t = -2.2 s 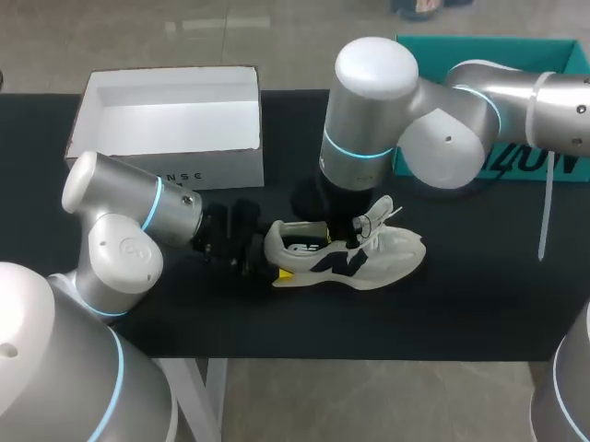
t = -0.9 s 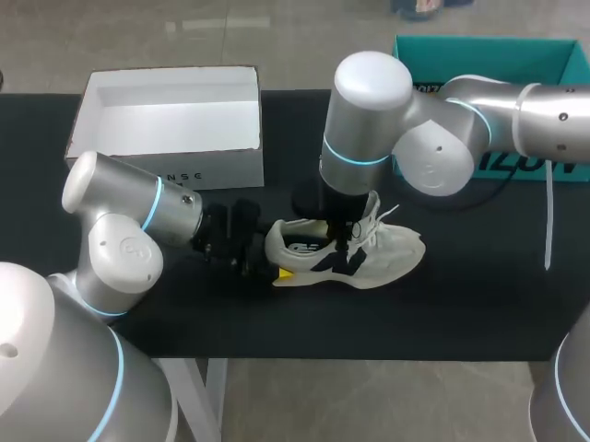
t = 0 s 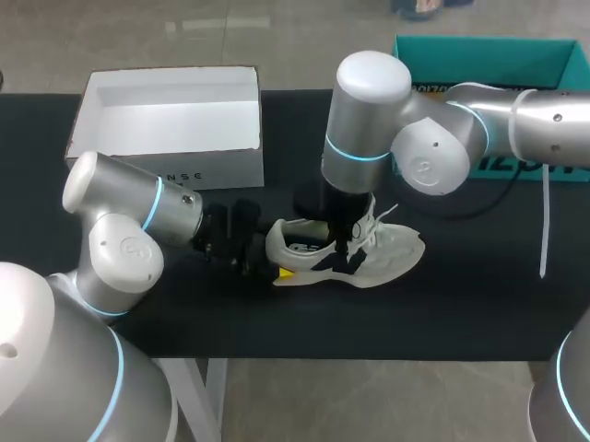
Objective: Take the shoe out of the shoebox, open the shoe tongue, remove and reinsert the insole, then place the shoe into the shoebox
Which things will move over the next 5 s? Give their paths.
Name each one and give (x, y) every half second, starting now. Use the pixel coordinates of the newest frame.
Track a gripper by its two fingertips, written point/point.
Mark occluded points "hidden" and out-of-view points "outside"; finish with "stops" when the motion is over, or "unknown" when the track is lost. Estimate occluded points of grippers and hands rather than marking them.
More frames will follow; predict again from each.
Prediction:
white sneaker with dark logo: (346, 250) (346, 251) (347, 252) (348, 250) (347, 248) (345, 246) (345, 246) (345, 245) (343, 241) (341, 239) (345, 247)
black insole with white logo: (344, 252) (344, 253) (345, 253) (346, 250) (345, 245) (344, 240) (344, 237) (343, 222) (342, 206) (329, 201) (316, 187)
robot's right gripper: (333, 259)/(333, 243) (333, 265)/(333, 249) (335, 254)/(335, 252) (337, 245)/(337, 244) (345, 231)/(345, 230) (339, 219)/(339, 218) (333, 216)/(333, 216) (344, 212)/(344, 212) (344, 192)/(344, 191) (330, 192)/(330, 191) (314, 176)/(314, 175)

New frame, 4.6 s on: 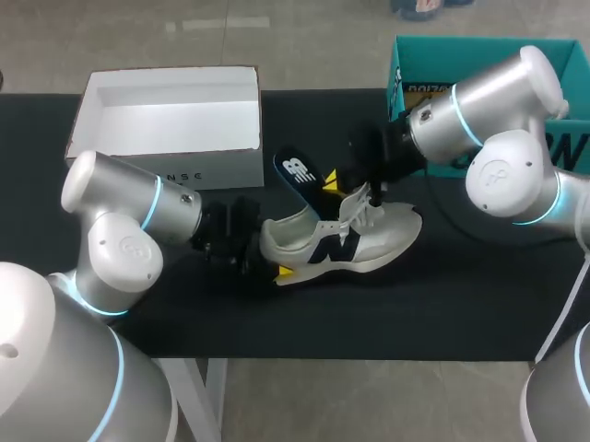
black insole with white logo: (326, 201) (313, 184) (326, 147) (338, 110) (343, 109) (337, 96) (336, 81) (338, 80) (347, 99) (358, 129) (369, 145)
robot's right gripper: (326, 190)/(326, 189) (313, 170)/(313, 169) (323, 135)/(323, 134) (342, 98)/(342, 97) (346, 97)/(346, 96) (347, 88)/(347, 88) (342, 73)/(343, 72) (349, 57)/(349, 57) (364, 78)/(365, 78) (376, 111)/(376, 111) (387, 133)/(387, 132)

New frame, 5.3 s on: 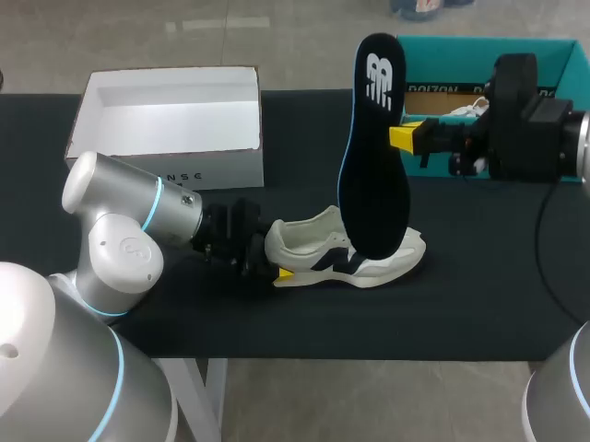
robot's left gripper: (289, 246)/(291, 276) (289, 246)/(291, 276) (289, 246)/(291, 276) (289, 246)/(291, 276) (288, 238)/(292, 272) (292, 234)/(298, 266) (291, 229)/(297, 264) (290, 223)/(292, 260) (289, 213)/(292, 250) stops

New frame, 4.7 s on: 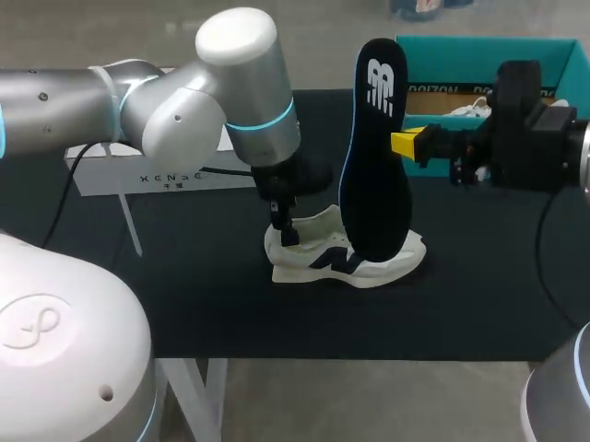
white sneaker with dark logo: (346, 248) (346, 248) (346, 248) (346, 248) (345, 243) (347, 239) (337, 216) (320, 200) (337, 193) stops
robot's left gripper: (292, 211)/(295, 247) (292, 209)/(295, 245) (311, 196)/(313, 232) (329, 201)/(330, 231) (337, 217)/(337, 223) (341, 219)/(341, 220) (341, 199)/(340, 200) (328, 177)/(327, 178) (342, 175)/(341, 176) (342, 178)/(341, 178) (341, 182)/(339, 182)

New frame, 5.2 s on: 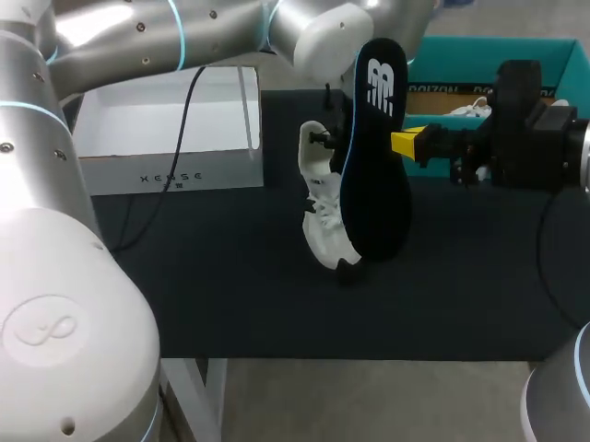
white sneaker with dark logo: (334, 196) (324, 203) (321, 206) stops
black insole with white logo: (376, 157) (376, 157) (376, 157) (376, 157) (376, 157) (376, 157) (376, 157) (390, 144) (411, 121) (413, 106) (405, 113)
robot's left gripper: (338, 183)/(337, 183) (331, 187)/(330, 187) (331, 198)/(330, 198) (351, 196)/(325, 195) (355, 160)/(319, 174) (355, 140)/(318, 161) (356, 126)/(318, 154) (350, 113)/(317, 147) (349, 98)/(323, 134) (352, 102)/(329, 136) (366, 108)/(345, 134)
robot's right gripper: (393, 141)/(393, 141) (393, 141)/(393, 141) (393, 141)/(393, 141) (393, 141)/(393, 141) (393, 141)/(393, 141) (393, 141)/(393, 141) (393, 141)/(393, 141) (399, 136)/(400, 135) (435, 99)/(436, 99) (432, 82)/(432, 82) (424, 91)/(424, 91)

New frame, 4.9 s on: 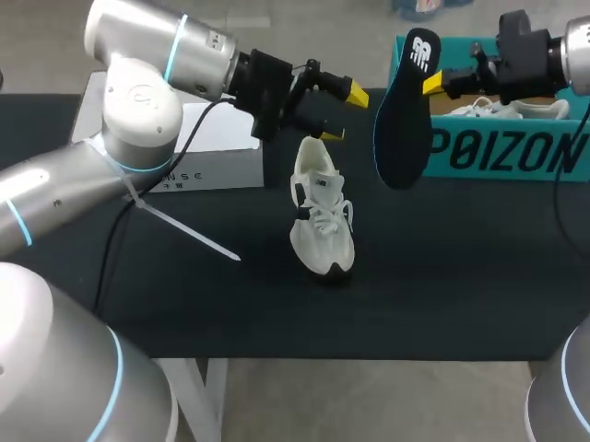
black insole with white logo: (407, 112) (397, 117) (388, 122) (379, 127) (376, 128) (371, 125) (363, 120) (359, 116) (359, 115) (358, 113) (357, 105)
robot's left gripper: (366, 105)/(344, 133) (376, 115)/(357, 139) (381, 117)/(365, 143) (381, 127)/(375, 139) (379, 132)/(378, 133) (374, 126)/(373, 128) (363, 117)/(362, 119) (360, 113)/(359, 115) (360, 113)/(359, 115) (360, 113)/(359, 115) (354, 102)/(354, 105)
robot's right gripper: (424, 89)/(424, 90) (411, 93)/(412, 94) (398, 106)/(398, 106) (391, 102)/(391, 103) (390, 99)/(393, 103) (397, 76)/(417, 97) (439, 74)/(445, 103) (432, 87)/(433, 119) (439, 88)/(442, 118) (438, 99)/(442, 127) (439, 99)/(442, 128)

